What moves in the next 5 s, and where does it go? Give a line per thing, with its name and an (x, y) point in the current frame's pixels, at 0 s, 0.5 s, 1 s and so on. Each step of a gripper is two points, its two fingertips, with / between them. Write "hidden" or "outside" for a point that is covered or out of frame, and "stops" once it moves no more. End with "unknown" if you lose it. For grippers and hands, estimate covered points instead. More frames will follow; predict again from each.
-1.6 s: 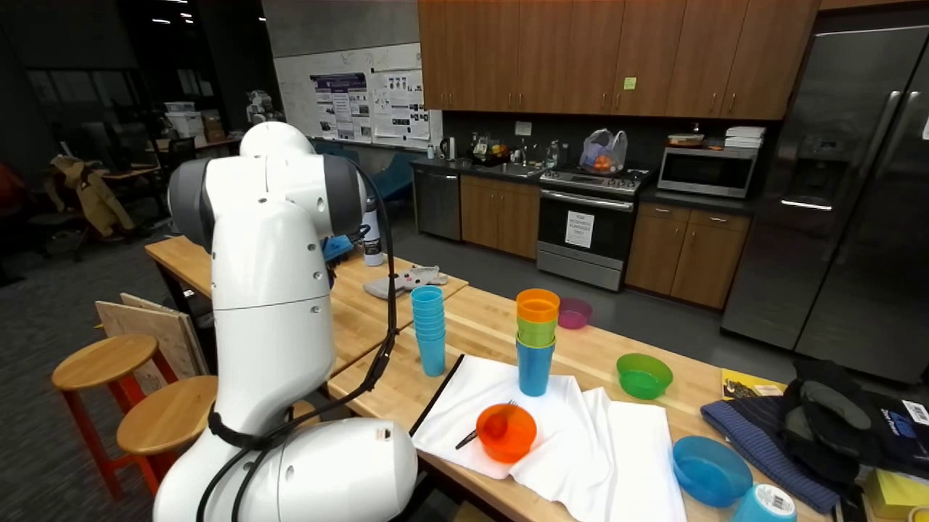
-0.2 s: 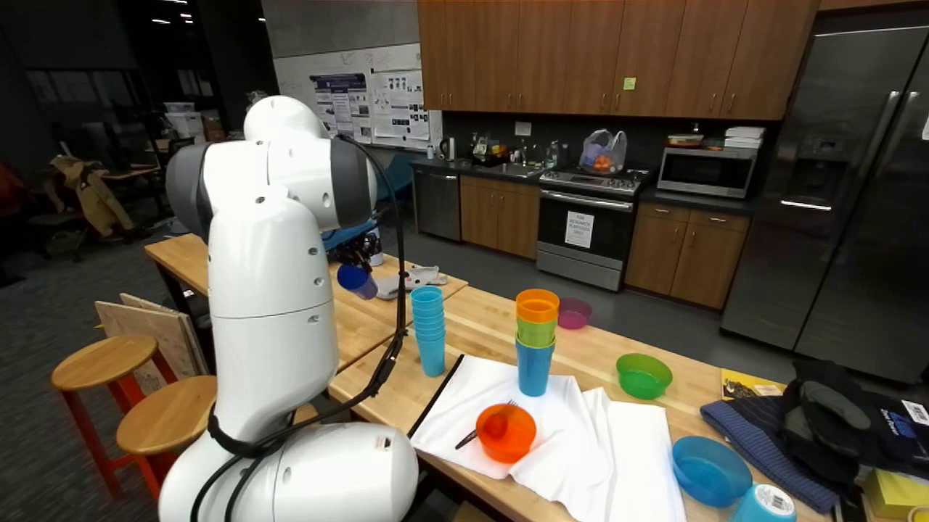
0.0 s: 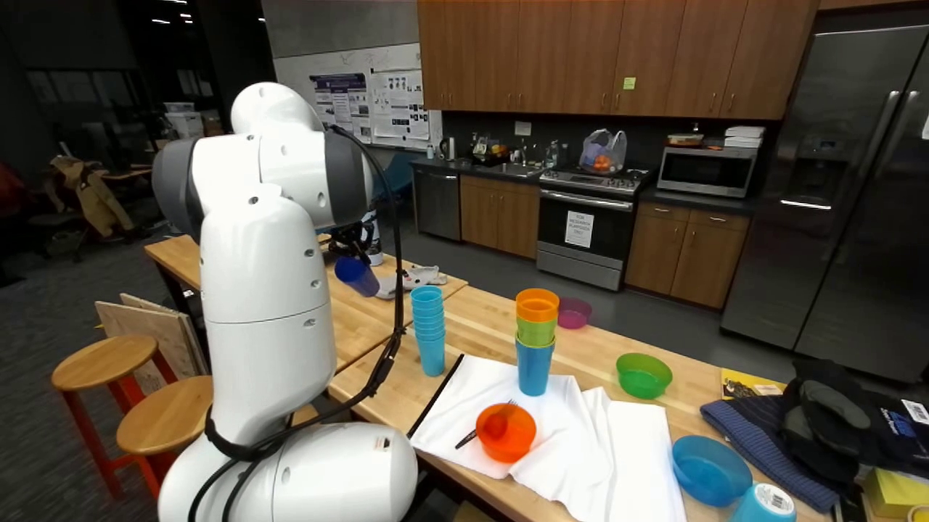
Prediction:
dark blue plastic cup: (357, 276) (353, 269) (348, 262) (359, 259) (389, 245) (406, 240) (416, 242) (440, 238) (447, 236) (436, 231) (449, 220)
gripper: (371, 262)/(369, 263) (360, 245)/(359, 246) (361, 246)/(360, 247) (367, 244)/(366, 245) (403, 224)/(402, 226) (417, 223)/(415, 224) (424, 227)/(422, 228) (452, 226)/(450, 226) (455, 226)/(454, 226) (440, 226)/(439, 225) (448, 218)/(447, 217)

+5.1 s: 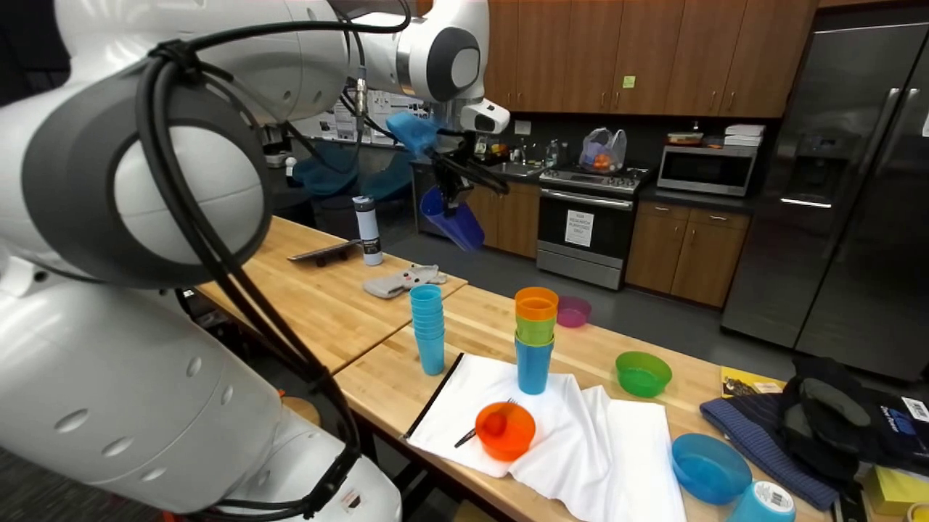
dark blue plastic cup: (451, 219) (466, 222) (481, 224) (493, 227) (488, 232) (493, 241) (524, 245) (544, 248) (541, 245) (538, 249) (536, 257)
gripper: (451, 218)/(450, 217) (468, 212)/(468, 211) (471, 223)/(471, 222) (482, 230)/(482, 228) (478, 232)/(479, 231) (481, 244)/(481, 242) (521, 249)/(521, 247) (541, 251)/(541, 249) (539, 246)/(538, 245) (536, 246)/(536, 245) (536, 255)/(536, 254)

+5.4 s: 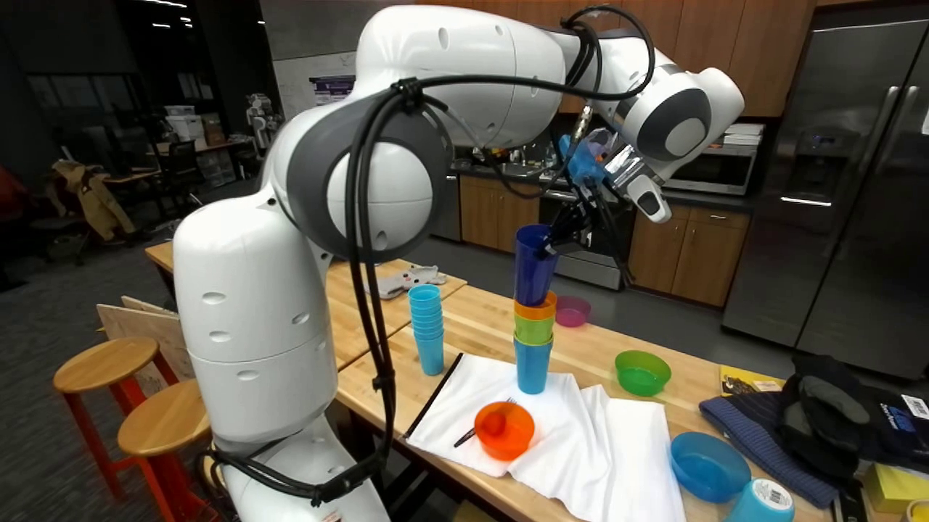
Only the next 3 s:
dark blue plastic cup: (536, 264) (538, 264) (537, 279) (536, 295) (534, 309) stops
gripper: (535, 258)/(535, 257) (538, 258)/(537, 257) (541, 266)/(540, 262) (540, 268)/(538, 260) (538, 273)/(530, 257) (508, 267)/(479, 246) (483, 264)/(444, 252)

